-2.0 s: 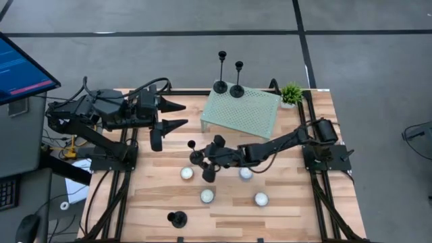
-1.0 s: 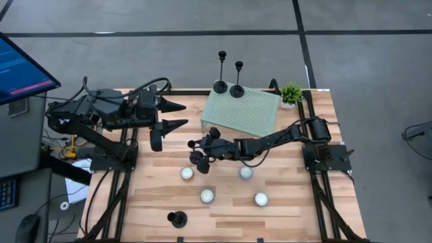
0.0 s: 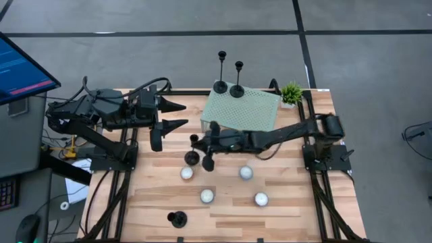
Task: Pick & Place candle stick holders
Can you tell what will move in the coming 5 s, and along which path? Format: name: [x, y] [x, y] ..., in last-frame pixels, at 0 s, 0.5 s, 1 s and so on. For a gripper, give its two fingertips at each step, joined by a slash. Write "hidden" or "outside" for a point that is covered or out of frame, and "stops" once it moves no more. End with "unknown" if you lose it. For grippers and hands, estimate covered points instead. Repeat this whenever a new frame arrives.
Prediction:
black candlestick holder: [192, 150] [206, 121] [219, 92] [217, 93] [216, 94] stops
left gripper: [186, 107]/[188, 121] [185, 106]/[187, 120] [184, 105]/[186, 119] [184, 105]/[186, 119] [184, 104]/[186, 118] [183, 107]/[185, 121] [180, 120]/[181, 133] [176, 133]/[178, 145] [166, 157]/[164, 168] [155, 188]/[149, 198] [161, 200]/[157, 212]
right gripper: [192, 144]/[192, 146] [206, 115]/[205, 117] [220, 86]/[219, 88] [218, 86]/[217, 89] [216, 87]/[215, 90] [217, 89]/[216, 93] [231, 101]/[229, 107] [245, 113]/[242, 120] [255, 129]/[252, 139] [258, 147]/[254, 158] [259, 152]/[256, 163]

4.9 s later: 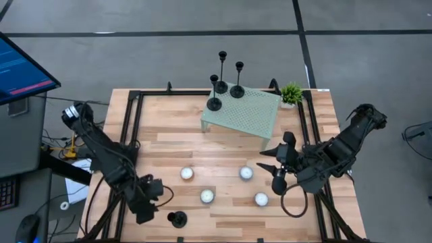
black candlestick holder: [178, 219] [178, 219] [178, 219] [178, 219] [178, 220] [180, 214] [189, 187] [198, 159] [218, 134] [229, 115] [230, 109]
left gripper: [159, 200]/[155, 211] [166, 202]/[165, 213] [177, 207]/[174, 217] [178, 209]/[176, 217] [179, 211]/[177, 217] [181, 208]/[180, 212] [191, 182]/[190, 186] [200, 157]/[200, 159] [219, 132]/[220, 135] [228, 114]/[230, 117] [229, 109]/[231, 111]
right gripper: [259, 153]/[256, 163] [259, 151]/[255, 161] [257, 151]/[254, 160] [257, 152]/[254, 162] [257, 154]/[254, 164] [258, 155]/[255, 164] [262, 148]/[260, 156] [266, 142]/[264, 148] [270, 135]/[268, 141] [272, 132]/[271, 138] [273, 132]/[271, 138]

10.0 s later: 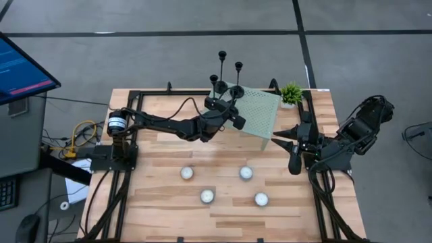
white tealight candle: [246, 173] [246, 173] [246, 173] [246, 173] [246, 173] [246, 173] [246, 173] [246, 173] [246, 173] [249, 174] [263, 178]
left gripper: [231, 103]/[234, 105] [228, 101]/[239, 105] [226, 100]/[241, 106] [223, 101]/[238, 107] [208, 113]/[222, 121] [179, 137]/[189, 150] [155, 159]/[161, 175] [151, 165]/[155, 183] [150, 164]/[155, 181] [150, 158]/[154, 176] [148, 154]/[152, 172]
right gripper: [273, 134]/[271, 139] [272, 135]/[271, 141] [272, 136]/[271, 142] [272, 136]/[271, 142] [268, 142]/[268, 149] [260, 156]/[262, 166] [251, 167]/[255, 180] [247, 166]/[250, 179] stops

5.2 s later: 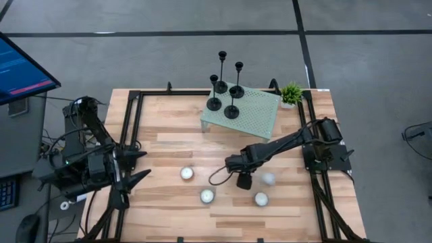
white tealight candle: [269, 179] hidden hidden hidden hidden [294, 202] [295, 201] stops
right gripper: [249, 169]/[251, 175] [264, 177]/[268, 184] [278, 185]/[285, 193] [290, 192]/[300, 201] [292, 195]/[303, 202] [293, 196]/[304, 202] [292, 195]/[302, 202] [291, 194]/[301, 202] stops

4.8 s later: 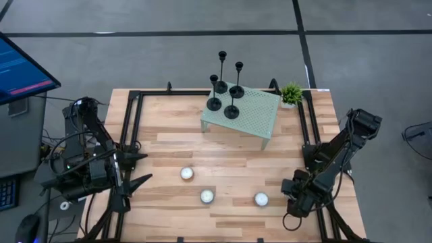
white tealight candle: [294, 198] hidden [309, 200] [309, 200] [309, 200] [309, 200] [309, 200] [309, 200] [309, 200] [308, 199] [305, 196]
right gripper: [292, 194]/[300, 201] [293, 193]/[298, 198] [290, 180]/[296, 188] [288, 182]/[297, 191] [293, 185]/[302, 195] [300, 192]/[312, 199] [304, 196]/[318, 201] [304, 196]/[317, 201] [304, 196]/[316, 201] [303, 196]/[314, 201] [300, 193]/[311, 199]

